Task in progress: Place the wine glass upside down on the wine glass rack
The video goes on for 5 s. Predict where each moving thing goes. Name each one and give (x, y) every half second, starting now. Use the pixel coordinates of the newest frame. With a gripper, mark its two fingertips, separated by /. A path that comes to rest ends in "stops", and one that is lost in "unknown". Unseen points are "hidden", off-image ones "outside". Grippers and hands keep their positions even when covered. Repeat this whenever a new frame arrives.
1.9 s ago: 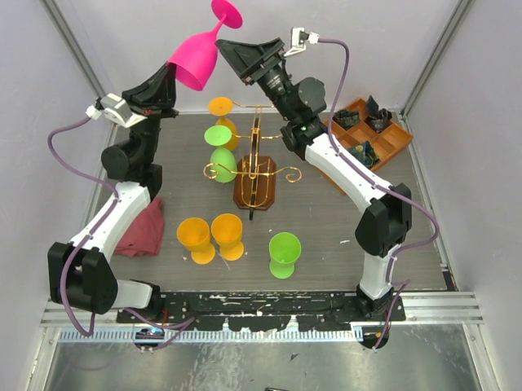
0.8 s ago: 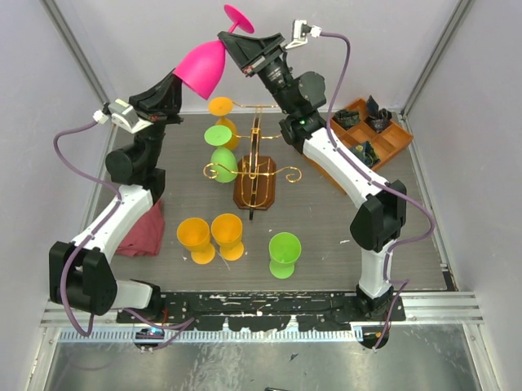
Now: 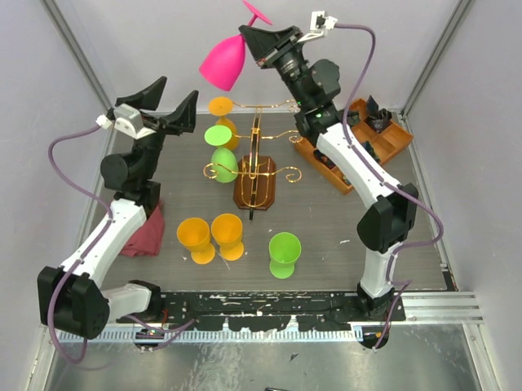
pink wine glass: (228, 55) (332, 64) (330, 126) (317, 134) (306, 139) (301, 140) (297, 134) (290, 132) (288, 129) (293, 126) (293, 129)
robot's left gripper: (166, 77)/(194, 88) (161, 76)/(188, 80) (160, 79)/(187, 82) (162, 83)/(188, 85) (159, 83)/(185, 84) (158, 83)/(185, 84) (156, 82)/(183, 84) (157, 83)/(184, 85) stops
robot's right gripper: (243, 27)/(244, 27) (344, 40)/(347, 41) (328, 105)/(331, 104) (310, 116)/(313, 115) (300, 125)/(302, 123) (296, 125)/(298, 123) (293, 119)/(295, 117) (284, 119)/(286, 117) (285, 113)/(287, 112) (292, 112)/(294, 111) (288, 116)/(290, 115)

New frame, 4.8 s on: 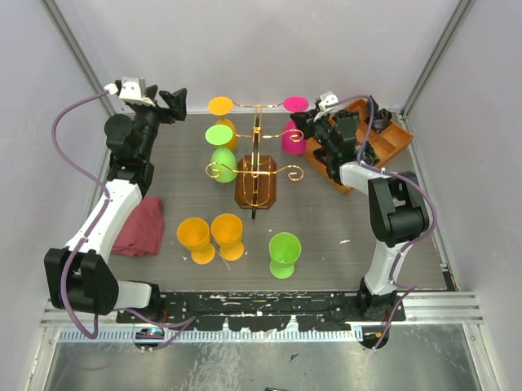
orange wine glass: (196, 239) (196, 239) (196, 239) (196, 239) (196, 239) (196, 239) (196, 239) (195, 239) (195, 239) (176, 214) (159, 172)
robot's left gripper: (157, 86)/(184, 88) (156, 88)/(182, 90) (154, 88)/(181, 90) (149, 88)/(178, 89) (155, 84)/(184, 86) (145, 142)/(175, 140) (148, 209)/(176, 203) (162, 232)/(189, 227) (175, 229)/(181, 228) (171, 223)/(171, 223) (133, 178)/(133, 178)
robot's right gripper: (291, 115)/(293, 114) (286, 121)/(292, 117) (293, 134)/(305, 127) (317, 131)/(332, 126) (320, 157)/(336, 155) (326, 136)/(347, 134) (333, 131)/(366, 132) (341, 129)/(375, 132) (346, 129)/(381, 131) (347, 130)/(382, 132) (343, 131)/(378, 131)

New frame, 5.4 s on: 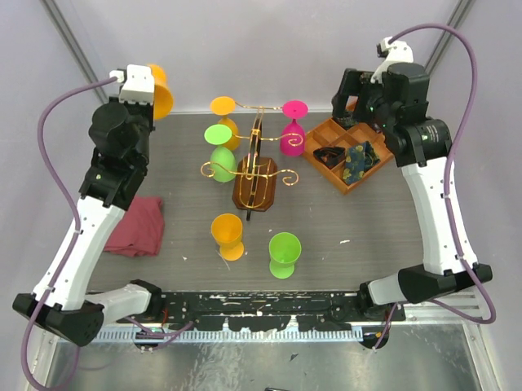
orange wine glass: (155, 93) (209, 51) (236, 56) (252, 61) (253, 66) (252, 65) (250, 67) (248, 69) (280, 79) (324, 126) (329, 165)
robot's left gripper: (136, 96)/(136, 96) (183, 59)/(183, 59) (228, 70)/(228, 70) (225, 69)/(225, 69) (227, 73)/(227, 73) (225, 73)/(225, 73) (227, 76)/(227, 76) (221, 73)/(232, 79) (209, 79)/(240, 98) (182, 82)/(212, 89) (176, 84)/(206, 89)
robot's right gripper: (334, 100)/(369, 102) (299, 55)/(318, 68) (278, 39)/(283, 55) (273, 39)/(277, 53) (260, 45)/(265, 57) (257, 46)/(259, 51) (257, 46)/(258, 52) (258, 44)/(258, 45) (282, 42)/(283, 42) (341, 99)/(344, 99) (326, 159)/(329, 158)

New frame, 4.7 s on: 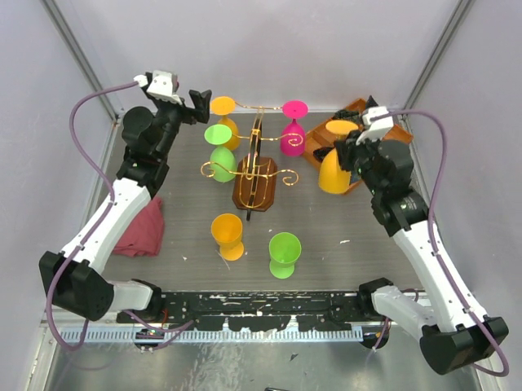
orange wine glass: (337, 161) (322, 168) (311, 167) (299, 168) (290, 165) (293, 161) (297, 159) (300, 158) (297, 160) stops
robot's left gripper: (179, 83)/(209, 89) (175, 85)/(205, 90) (173, 86)/(203, 90) (171, 86)/(201, 90) (170, 86)/(200, 90) (170, 89)/(200, 93) (169, 89)/(199, 93) (169, 89)/(199, 93) (167, 90)/(197, 94) (161, 89)/(193, 93) (219, 104)/(245, 128)
robot's right gripper: (337, 141)/(340, 141) (318, 157)/(320, 156) (309, 152)/(311, 151) (295, 154)/(297, 153) (289, 151)/(291, 149) (288, 146)/(290, 145) (296, 143)/(299, 142) (297, 144)/(299, 143) (292, 151)/(295, 149) (295, 162)/(306, 157) (313, 156)/(340, 151)

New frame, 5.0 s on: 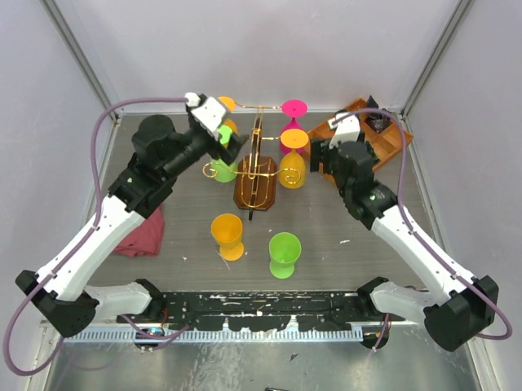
green wine glass: (284, 254) (284, 254) (284, 254) (283, 255) (284, 231) (263, 148) (268, 96) (274, 89) (280, 96) stops
robot's left gripper: (224, 111)/(250, 135) (260, 195)/(275, 226) (272, 212)/(284, 240) (275, 232)/(278, 238) (281, 219)/(281, 219) (240, 143)/(240, 143) (248, 100)/(248, 100) (249, 91)/(249, 91) (252, 99)/(252, 99) (255, 102)/(255, 102) (251, 102)/(260, 108)
robot's right gripper: (315, 150)/(343, 146) (331, 140)/(362, 142) (336, 146)/(369, 149) (339, 147)/(372, 150) (342, 149)/(375, 153) (350, 125)/(385, 133) (331, 93)/(357, 105) (295, 81)/(310, 95) (294, 69)/(302, 82) (285, 73)/(288, 80) (289, 68)/(289, 70)

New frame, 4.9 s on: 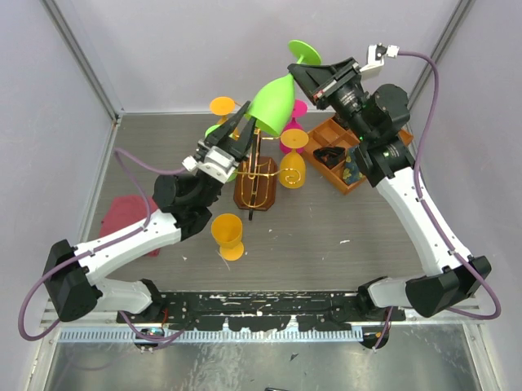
green wine glass: (278, 95) (287, 95) (324, 151) (324, 194) (313, 212) (299, 210) (290, 206) (290, 200) (290, 195) (296, 191) (300, 191)
robot's left gripper: (251, 102)/(259, 107) (230, 108)/(255, 122) (195, 89)/(221, 96) (199, 93)/(223, 100) (199, 93)/(223, 100) (192, 94)/(216, 99) (189, 92)/(213, 97) (187, 91)/(211, 96) (186, 95)/(210, 99) stops
robot's right gripper: (288, 69)/(289, 70) (301, 64)/(302, 64) (326, 124)/(328, 123) (316, 171)/(318, 170) (305, 193)/(307, 191) (283, 191)/(285, 189) (291, 188)/(294, 187) (290, 182)/(292, 181) (290, 177)/(293, 177) (300, 172)/(303, 172) (302, 176)/(305, 175)

